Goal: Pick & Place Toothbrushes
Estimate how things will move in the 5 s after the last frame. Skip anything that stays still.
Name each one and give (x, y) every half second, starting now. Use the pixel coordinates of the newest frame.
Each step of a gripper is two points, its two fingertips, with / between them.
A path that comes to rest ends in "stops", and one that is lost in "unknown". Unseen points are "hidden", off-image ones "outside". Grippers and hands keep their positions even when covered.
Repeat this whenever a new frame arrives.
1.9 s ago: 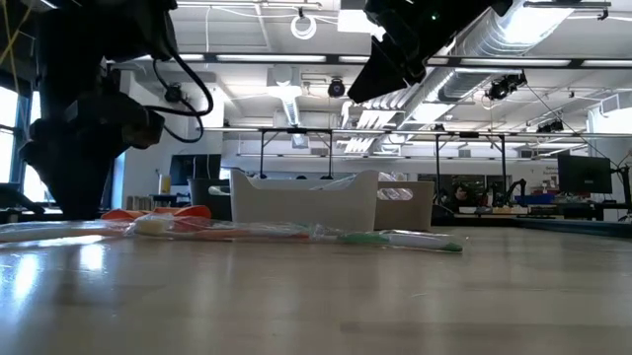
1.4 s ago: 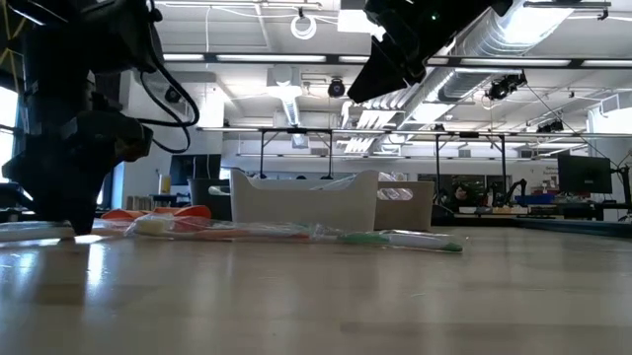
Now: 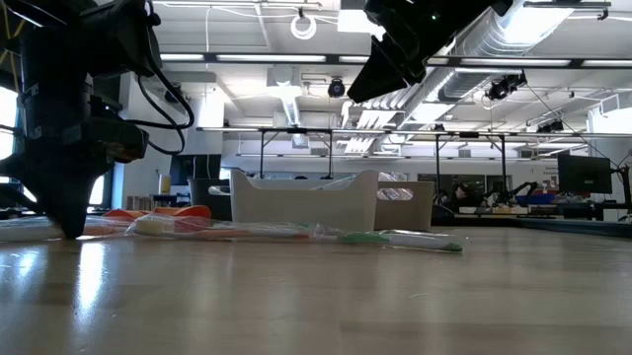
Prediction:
orange and white toothbrush: (77, 230) (77, 230) (77, 230) (77, 230) (77, 230) (77, 230) (77, 230) (81, 206) (86, 176) (124, 139) (211, 92)
robot's left gripper: (55, 247)/(58, 247) (55, 248)/(57, 247) (55, 248)/(57, 248) (51, 248)/(53, 248) (51, 248)/(52, 248) (51, 248)/(52, 248) (51, 248)/(52, 248) (51, 248)/(52, 248) (66, 208)/(67, 208) (123, 137)/(124, 137) (209, 80)/(210, 80)
robot's right gripper: (350, 96)/(356, 100) (350, 96)/(356, 100) (350, 96)/(356, 100) (350, 95)/(356, 100) (345, 89)/(352, 94) (348, 89)/(351, 91) (356, 53)/(358, 56) (400, 17)/(400, 22) (422, 20)/(422, 24) (422, 26)/(422, 30) (422, 28)/(422, 32)

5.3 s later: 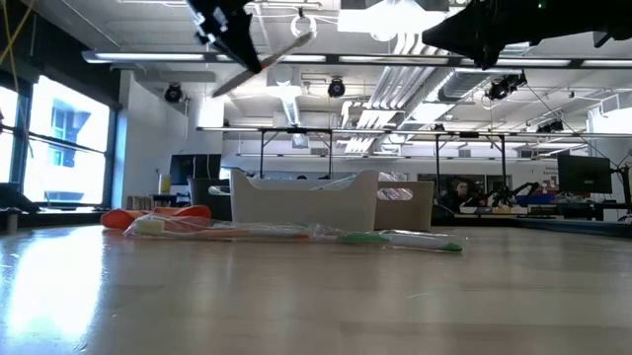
orange and white toothbrush: (264, 64) (286, 70) (296, 72) (298, 70) (302, 72) (305, 78) (309, 85) (317, 87) (322, 89) (323, 85) (327, 76)
robot's left gripper: (256, 75)/(256, 75) (296, 76)/(296, 75) (295, 83)/(295, 82) (295, 83)/(295, 82) (298, 80)/(298, 79) (303, 72)/(303, 71) (304, 89)/(305, 88) (320, 100)/(320, 98) (320, 99)/(321, 98) (323, 96)/(323, 95) (327, 88)/(327, 87)
robot's right gripper: (422, 34)/(422, 38) (423, 44)/(423, 50) (423, 47)/(423, 52) (423, 50)/(424, 55) (423, 52)/(424, 57) (423, 52)/(424, 57) (423, 50)/(423, 55) (414, 57)/(415, 60) (397, 65)/(403, 75) (379, 72)/(385, 84) (369, 59)/(373, 74)

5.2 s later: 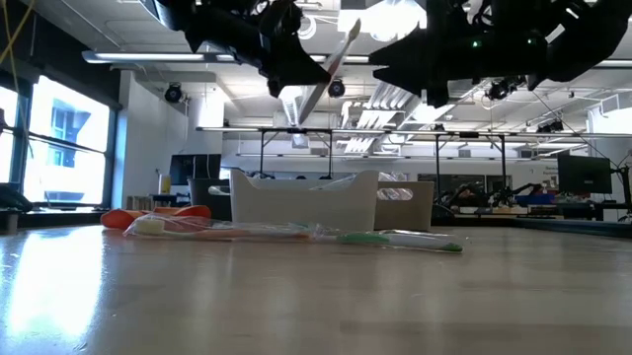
orange and white toothbrush: (329, 72) (329, 72) (329, 72) (329, 72) (330, 72) (330, 73) (330, 74) (330, 75) (331, 80) (342, 84) (359, 87)
robot's left gripper: (329, 84)/(329, 82) (330, 82)/(330, 81) (329, 82)/(330, 81) (329, 84)/(329, 82) (329, 84)/(329, 83) (329, 84)/(329, 82) (328, 86)/(328, 85) (325, 93)/(327, 85) (321, 99)/(323, 92) (313, 103)/(315, 96) (256, 103)/(257, 96)
robot's right gripper: (369, 60)/(373, 74) (369, 55)/(373, 71) (367, 52)/(371, 68) (326, 62)/(330, 77) (326, 55)/(329, 64) (327, 60)/(328, 62) (327, 61)/(328, 63) (328, 63)/(328, 65) (328, 64)/(328, 66) (334, 73)/(335, 75) (356, 80)/(357, 81)

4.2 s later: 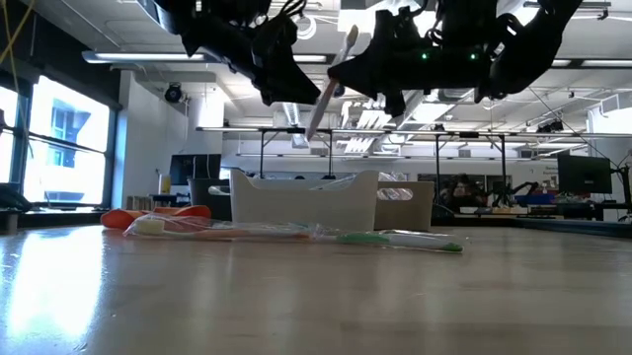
orange and white toothbrush: (332, 82) (349, 85) (370, 106) (388, 147) (389, 172) (389, 183) (391, 190) stops
robot's left gripper: (317, 103)/(319, 96) (304, 97)/(306, 91) (235, 87)/(235, 79) (207, 73)/(204, 64) (209, 80)/(207, 71) (209, 80)/(207, 71) (209, 80)/(207, 71) (208, 81)/(207, 70) (208, 81)/(207, 70) (201, 96)/(201, 84) (194, 107)/(194, 95)
robot's right gripper: (329, 70)/(330, 72) (341, 80)/(342, 81) (366, 92)/(367, 93) (391, 142)/(393, 143) (387, 167)/(388, 168) (385, 164)/(393, 169) (386, 119)/(394, 127) (377, 49)/(379, 62) (375, 21)/(373, 37) (376, 8)/(377, 24) outside/(371, 13)

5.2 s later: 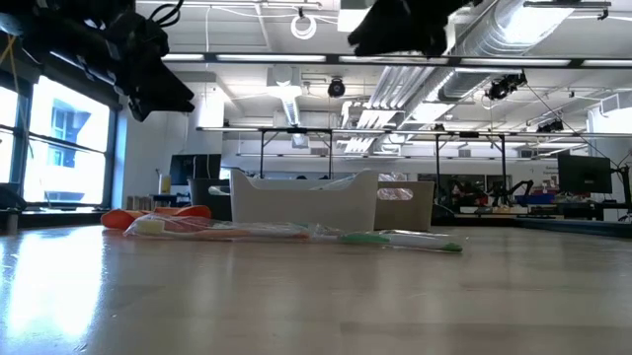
green and white wrapped toothbrush: (373, 239) (373, 239) (373, 239) (376, 238) (380, 237) (369, 159) (365, 114) (361, 77) (358, 39) (331, 35) (314, 33)
robot's left gripper: (194, 107)/(194, 96) (194, 108)/(192, 98) (193, 109)/(191, 100) (190, 113)/(188, 103) (190, 113)/(188, 103) (190, 113)/(188, 103) (190, 113)/(188, 103) (191, 111)/(191, 101) (214, 63)/(213, 51) (235, 45)/(230, 32) (261, 33)/(255, 21)
robot's right gripper: (352, 38)/(358, 49) (374, 146)/(378, 155) (385, 225)/(390, 226) (390, 246)/(395, 245) (398, 246)/(398, 246) (394, 180)/(395, 181) (380, 58)/(381, 60) (393, 35)/(393, 36) (375, 47)/(375, 49) (336, 53)/(336, 54) (319, 34)/(319, 35)

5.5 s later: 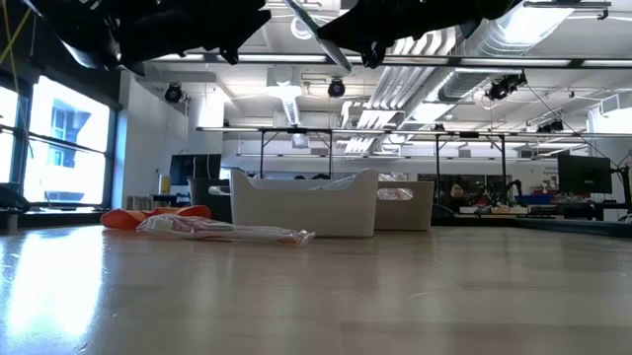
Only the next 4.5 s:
green and white wrapped toothbrush: (313, 29) (315, 34) (315, 39) (315, 40) (315, 40) stops
robot's left gripper: (272, 14)/(267, 2) (292, 14)/(286, 2) (292, 14)/(286, 2) (296, 13)/(293, 3) (296, 15)/(293, 5) (296, 15)/(293, 5) (295, 12)/(295, 9) (295, 12)/(295, 11) (296, 15)/(295, 14) (291, 23)/(290, 22)
robot's right gripper: (319, 35)/(319, 37) (321, 42)/(321, 44) (321, 47)/(321, 49) (321, 48)/(321, 49) (321, 48)/(321, 49) (321, 48)/(322, 49) (321, 48)/(321, 49) (321, 47)/(322, 51) (332, 39)/(331, 52) (385, 20)/(384, 35)

